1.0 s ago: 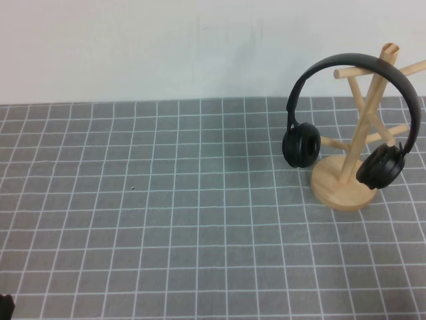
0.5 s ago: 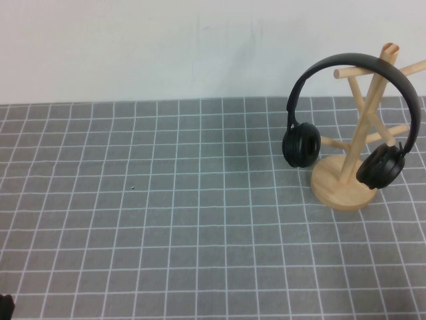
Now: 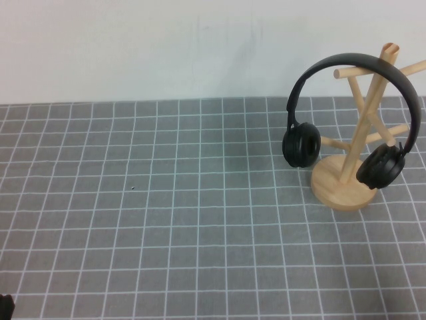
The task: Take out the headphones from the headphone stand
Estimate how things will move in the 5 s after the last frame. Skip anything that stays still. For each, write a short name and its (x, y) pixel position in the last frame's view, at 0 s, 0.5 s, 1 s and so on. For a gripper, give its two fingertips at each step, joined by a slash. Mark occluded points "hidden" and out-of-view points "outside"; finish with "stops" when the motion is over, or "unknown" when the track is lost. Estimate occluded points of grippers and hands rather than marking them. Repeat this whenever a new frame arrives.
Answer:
black headphones: (351, 121) (351, 121) (351, 121) (351, 121) (351, 121) (351, 121) (351, 121) (352, 120) (346, 125) (352, 126) (303, 182)
black robot gripper: outside outside outside outside outside (375, 91)/(403, 62) (363, 83)/(390, 56) (364, 74)/(380, 57) (373, 66)/(381, 56) (396, 55)/(402, 47) (359, 103)/(367, 94)

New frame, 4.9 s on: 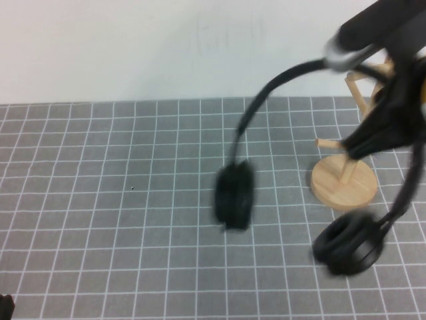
black headphones: (320, 167) (233, 242) (234, 243) (230, 253) stops
black robot gripper: (381, 85)/(389, 76) (274, 175)/(280, 167) (267, 189)/(273, 182) (257, 204)/(282, 183) (280, 184)/(314, 153) (366, 153)/(413, 110) outside outside outside outside outside

